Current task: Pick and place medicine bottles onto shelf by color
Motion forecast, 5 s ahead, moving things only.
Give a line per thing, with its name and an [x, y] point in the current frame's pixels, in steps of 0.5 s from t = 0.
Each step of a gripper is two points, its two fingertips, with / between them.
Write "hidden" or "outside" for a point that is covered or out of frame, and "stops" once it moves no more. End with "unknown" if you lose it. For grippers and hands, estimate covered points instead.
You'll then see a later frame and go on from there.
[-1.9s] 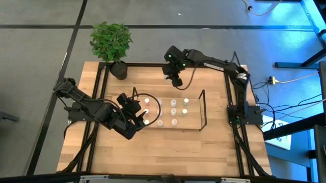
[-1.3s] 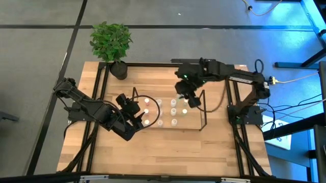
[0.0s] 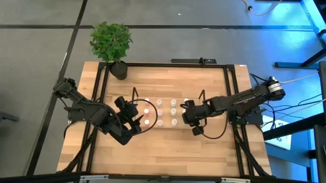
robot's left gripper: [138, 106]/[144, 115] [138, 106]/[144, 115] [138, 106]/[144, 115] [138, 106]/[144, 115] [138, 106]/[143, 116] [138, 109]/[142, 119] [138, 104]/[141, 112] [129, 99]/[130, 100] [123, 101]/[123, 101] [122, 106]/[122, 106] [115, 110]/[115, 110]
robot's right gripper: [185, 123]/[184, 119] [184, 123]/[183, 119] [184, 124]/[183, 120] [185, 125]/[183, 120] [185, 126]/[183, 119] [184, 123]/[182, 116] [186, 110]/[185, 106] [198, 103]/[198, 102] [208, 103]/[208, 103] [214, 108]/[213, 107] [221, 106]/[221, 105]

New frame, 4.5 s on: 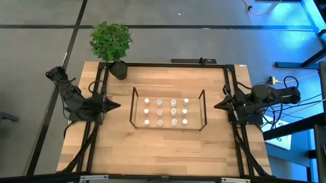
robot's left gripper: [122, 106]/[122, 106] [115, 110]/[115, 110] [116, 113]/[116, 113] [121, 116]/[121, 116] [122, 111]/[122, 112] stops
robot's right gripper: [214, 108]/[213, 107] [221, 106]/[221, 105] [214, 109]/[214, 108] [207, 114]/[207, 114] [209, 119]/[209, 119] stops

